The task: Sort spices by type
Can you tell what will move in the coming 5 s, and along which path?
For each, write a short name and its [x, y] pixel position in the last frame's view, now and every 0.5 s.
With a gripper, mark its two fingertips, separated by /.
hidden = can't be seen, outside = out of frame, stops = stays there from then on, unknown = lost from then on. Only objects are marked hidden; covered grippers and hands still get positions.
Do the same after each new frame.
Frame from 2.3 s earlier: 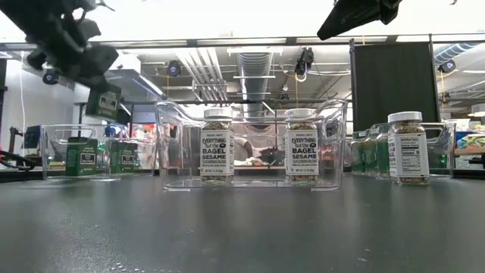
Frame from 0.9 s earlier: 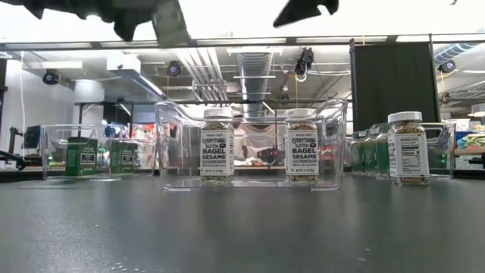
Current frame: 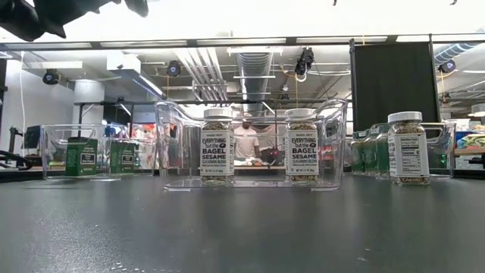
green spice tin: hidden hidden hidden [201, 2] [197, 4] [195, 8] [170, 32] [134, 73] [124, 87] [115, 102] [115, 111]
left gripper: outside outside outside outside [189, 9]/[202, 0] [188, 12]/[200, 2] [164, 32]/[178, 26] [127, 70]/[143, 70] [120, 84]/[135, 86] [112, 99]/[126, 101] [112, 108]/[126, 111]
right gripper: outside outside outside outside [223, 0]/[229, 2] [216, 2]/[223, 9] [217, 3]/[231, 16] [228, 9]/[244, 22] [231, 18]/[247, 29] [234, 27]/[249, 37] [238, 35]/[252, 44]

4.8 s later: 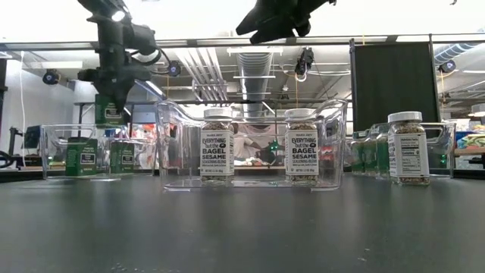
green spice tin: [110, 111] [122, 112] [118, 124] [115, 132] [115, 141] [116, 146] [114, 151] [113, 156] [115, 157] stops
left gripper: [108, 108]/[120, 111] [117, 109]/[133, 112] [113, 121]/[130, 125] [111, 128]/[127, 132] [111, 135]/[128, 137] [113, 139]/[130, 140] [110, 145]/[127, 147] [107, 150]/[124, 153] [109, 149]/[126, 152] [110, 145]/[128, 147] [110, 144]/[129, 146]
right gripper: [236, 32]/[251, 41] [241, 41]/[255, 49] [243, 48]/[256, 55] [244, 50]/[257, 57] [245, 52]/[258, 58] stops

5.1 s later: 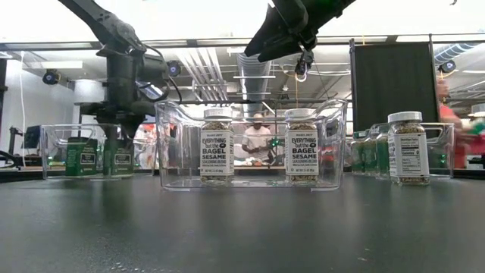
white-capped bagel sesame seasoning jar: [408, 149] [408, 149] [408, 149] [408, 149] [408, 149] [408, 149] [410, 149] [412, 149] [414, 144] [412, 121] [411, 98]
left gripper: [110, 144]/[130, 146] [111, 127]/[130, 131] [137, 75]/[149, 73] [145, 53]/[152, 49] [155, 56]/[159, 52] stops
right gripper: [245, 55]/[258, 60] [245, 55]/[258, 60] [253, 36]/[264, 45] [285, 42]/[289, 47] [391, 61]/[399, 63] [393, 76]/[418, 77] [394, 95]/[423, 94] [396, 114]/[425, 113] [397, 125]/[426, 122] [397, 100]/[421, 96] [397, 75]/[417, 69]

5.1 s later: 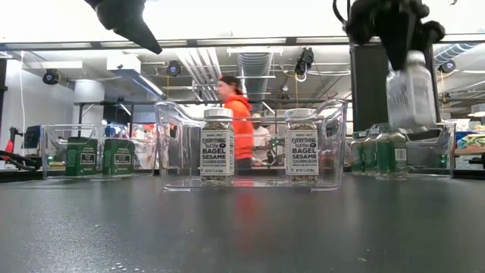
white-capped bagel sesame seasoning jar: [411, 93] [366, 60] [315, 50] [292, 66] [268, 83] [259, 102] [257, 118] [258, 131] [259, 139] [259, 145] [261, 147]
left gripper: [158, 54]/[161, 50] [156, 54]/[160, 50] [155, 55]/[158, 51] [151, 49]/[155, 45] [148, 44]/[151, 40] [146, 42]/[149, 38] [142, 44]/[146, 40] stops
right gripper: [397, 70]/[416, 64] [366, 34]/[373, 28] [322, 24]/[316, 20] [299, 42]/[291, 37] [275, 60]/[267, 54] [267, 81]/[255, 74] [264, 98]/[252, 91] [264, 112]/[252, 106] [263, 119]/[252, 113] [263, 125]/[252, 119] [263, 118]/[252, 115]

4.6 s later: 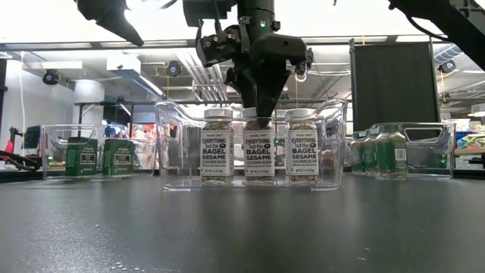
left gripper: [139, 46]/[143, 43] [139, 46]/[143, 43] [140, 46]/[144, 42] [133, 35]/[137, 32] outside outside outside outside outside outside outside
right gripper: [263, 127]/[252, 120] [263, 116]/[252, 113] [264, 80]/[257, 78] [281, 34]/[278, 31] [308, 21]/[304, 18] [319, 26]/[315, 23] [320, 29]/[316, 26] stops

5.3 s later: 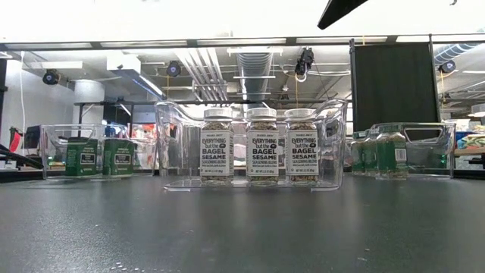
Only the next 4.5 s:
green spice tin: hidden hidden [76, 22] [100, 49] [117, 75] [109, 98] [107, 108] [105, 117] [102, 122] [102, 124]
left gripper: outside outside outside outside [111, 65]/[126, 67] [105, 89]/[119, 92] [104, 99]/[118, 103] [102, 107]/[116, 110] [99, 112]/[113, 115] [99, 113]/[113, 115]
right gripper: [321, 30]/[318, 27] [323, 32]/[318, 28] [324, 34]/[319, 31] [326, 39]/[321, 35] [330, 41]/[324, 38] [337, 33]/[332, 29] [339, 23]/[334, 19] [336, 24]/[331, 20] stops

